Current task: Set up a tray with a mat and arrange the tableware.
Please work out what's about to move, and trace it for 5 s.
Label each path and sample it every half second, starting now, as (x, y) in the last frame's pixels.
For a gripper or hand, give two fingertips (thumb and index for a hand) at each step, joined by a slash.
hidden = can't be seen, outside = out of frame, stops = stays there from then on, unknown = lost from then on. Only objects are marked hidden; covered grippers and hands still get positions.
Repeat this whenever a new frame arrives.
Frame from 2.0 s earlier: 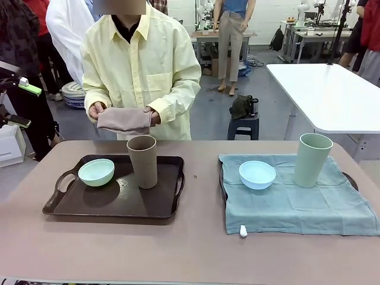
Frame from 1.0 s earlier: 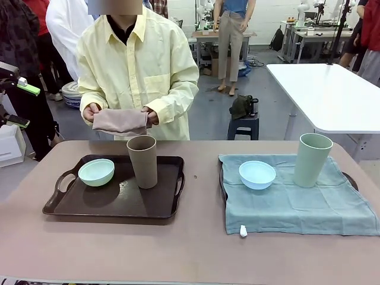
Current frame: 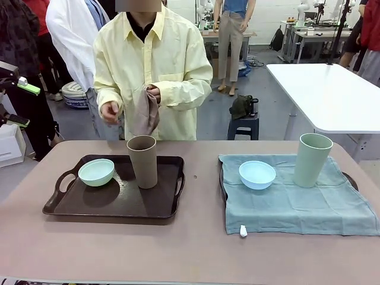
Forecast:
beige cloth mat: (145, 113) (137, 116) (142, 116) (148, 115) (152, 114) (153, 115) (146, 119) (148, 110) (141, 104) (126, 97) (132, 103)
hand on the left: (115, 112)/(116, 121) (132, 87)/(132, 95) (132, 93)/(131, 98) (142, 91)/(139, 96) (140, 88)/(140, 93) (135, 89)/(138, 95) (118, 89)/(120, 95) (98, 84)/(102, 93) (95, 67)/(98, 76) (96, 39)/(96, 46) (133, 51)/(129, 56)
hand on the right: (147, 88)/(148, 92) (137, 90)/(137, 94) (135, 88)/(134, 93) (149, 90)/(151, 95) (145, 88)/(148, 93) (148, 89)/(151, 93) (171, 94)/(172, 99) (194, 91)/(193, 97) (189, 96)/(190, 102) (167, 106)/(165, 111) (145, 61)/(140, 68)
robot's left gripper: (38, 94)/(28, 123) (36, 89)/(16, 110) (26, 80)/outside (47, 92)/(15, 103) (58, 98)/(24, 106) (60, 100)/(27, 106) (70, 110)/(38, 110) (77, 133)/(48, 132) (79, 134)/(50, 133) (87, 140)/(62, 138) (87, 148)/(63, 146)
robot's right gripper: outside (346, 106)/(332, 89) (264, 99)/(247, 104) (232, 120)/(216, 133) (226, 123)/(211, 136) (220, 118)/(207, 133) (179, 122)/(169, 139) (178, 148)/(171, 163) (178, 148)/(172, 163) (173, 152)/(169, 168) (164, 152)/(159, 167)

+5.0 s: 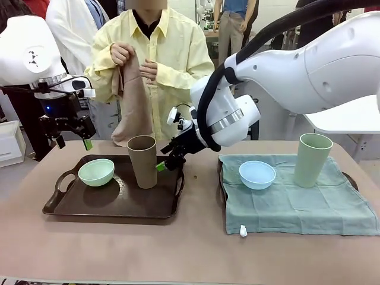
light green bowl: (96, 172) (96, 172) (96, 172) (96, 172) (96, 172) (96, 172) (99, 172) (102, 171) (95, 162) (61, 126) (52, 117)
tall brown cup: (144, 162) (141, 160) (140, 160) (140, 160) (139, 159) (139, 159) (138, 159) (139, 157) (141, 144) (143, 104) (143, 94)
beige cloth mat: (132, 103) (138, 107) (148, 98) (146, 97) (123, 107) (133, 109) (140, 111) (142, 113) (144, 113) (143, 110) (137, 96)
hand on the left: (133, 51)/(129, 56) (135, 59)/(131, 65) (129, 78)/(129, 83) (119, 71)/(120, 76) (126, 65)/(124, 71) (131, 69)/(129, 74) (135, 72)/(132, 78) (132, 78)/(132, 84) (119, 82)/(122, 89) (98, 69)/(102, 77) (81, 48)/(84, 57)
hand on the right: (145, 61)/(140, 68) (137, 59)/(134, 64) (146, 58)/(143, 62) (157, 62)/(153, 66) (137, 64)/(135, 68) (136, 65)/(136, 71) (138, 68)/(138, 75) (146, 76)/(143, 81) (160, 81)/(156, 86) (182, 72)/(182, 78) (174, 54)/(176, 61)
robot's left gripper: (87, 148)/(63, 146) (86, 159)/(62, 158) (89, 163)/(65, 161) (91, 166)/(68, 164) (94, 169)/(72, 168) (91, 175)/(82, 175) (89, 174)/(87, 174) (90, 172)/(88, 172) (85, 166)/(84, 166) (46, 127)/(45, 127) (33, 116)/(32, 116)
robot's right gripper: (164, 152)/(159, 167) (154, 155)/(149, 170) (148, 156)/(144, 171) (144, 157)/(140, 171) (143, 157)/(139, 172) (141, 161)/(139, 168) (140, 161)/(138, 169) (139, 162)/(138, 168) (146, 145)/(142, 158) (148, 104)/(143, 120) (147, 95)/(142, 111)

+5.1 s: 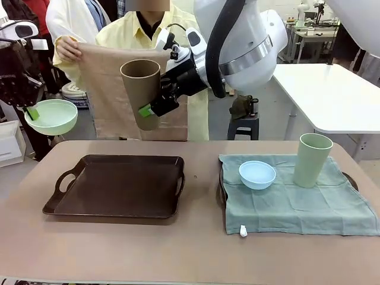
light green bowl: (51, 117) (52, 118) (52, 119) (52, 118) (52, 118) (52, 118) (52, 118) (55, 122) (82, 147) (90, 158) (93, 162)
tall brown cup: (142, 94) (143, 95) (143, 95) (143, 94) (143, 94) (143, 94) (143, 94) (144, 98) (149, 126) (144, 140) (141, 151)
beige cloth mat: (135, 93) (126, 122) (116, 154) (110, 181) (114, 191) stops
hand on the left: (78, 44)/(81, 53) (62, 91)/(61, 97) (47, 152)/(51, 159) (35, 193)/(31, 198) (53, 180)/(41, 183) (85, 153)/(77, 156) (87, 145)/(80, 150) (122, 138)/(118, 141) outside outside outside
hand on the right: (171, 50)/(173, 57) (180, 100)/(179, 105) (171, 156)/(169, 166) (170, 190)/(169, 201) (177, 180)/(189, 189) (180, 151)/(185, 154) (186, 140)/(189, 145) (192, 136)/(195, 140) outside outside outside
robot's left gripper: (35, 118)/(33, 118) (35, 119)/(34, 119) (35, 119)/(34, 119) (35, 119)/(34, 118) (35, 118)/(34, 118) (35, 118)/(34, 118) (35, 118)/(34, 118) (39, 123)/(38, 123) (69, 149)/(68, 149) (76, 160)/(75, 160) (79, 164)/(78, 164)
robot's right gripper: (148, 97)/(142, 113) (148, 97)/(142, 113) (148, 97)/(142, 113) (148, 97)/(142, 113) (148, 97)/(142, 113) (148, 97)/(142, 113) (148, 97)/(142, 113) (149, 102)/(144, 117) (152, 129)/(148, 142) (146, 141)/(143, 153) (143, 152)/(141, 165)

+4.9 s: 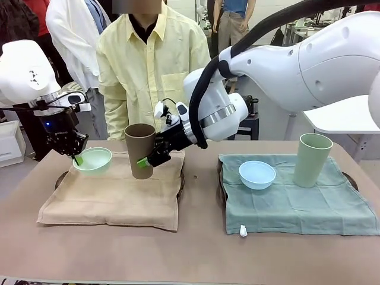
light green bowl: (92, 161) (96, 165) (99, 168) (102, 171) stops
tall brown cup: (141, 151) (142, 154) (144, 157) (145, 159) (146, 158) stops
robot's left gripper: (78, 163)/(77, 163) (82, 168)/(81, 168) (86, 169)/(85, 169) (89, 173)/(88, 173) (94, 173)/(86, 173) (90, 166)/(72, 167) (80, 156)/(60, 157) (67, 144)/(47, 140) (62, 124)/(40, 120) stops
robot's right gripper: (143, 151)/(140, 164) (145, 154)/(142, 167) (147, 156)/(144, 169) (148, 158)/(145, 171) (151, 156)/(147, 171) (170, 154)/(165, 166) (198, 154)/(187, 162) (233, 141)/(211, 147) (243, 125)/(216, 134) (247, 128)/(220, 137) (247, 128)/(220, 137)

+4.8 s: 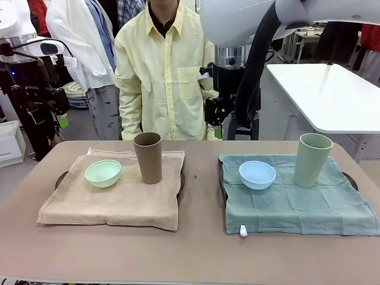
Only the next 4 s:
robot's left gripper: (63, 126)/(41, 122) (63, 126)/(41, 122) (61, 123)/(42, 122) (61, 127)/(47, 133) (46, 108)/(37, 124) (34, 100)/(28, 121) (22, 97)/(17, 118) (22, 100)/(17, 121) (19, 104)/(13, 125)
robot's right gripper: (247, 128)/(220, 137) (247, 128)/(220, 137) (258, 125)/(229, 131) (307, 138)/(281, 130) (339, 138)/(326, 120) (379, 147)/(374, 122) outside outside outside

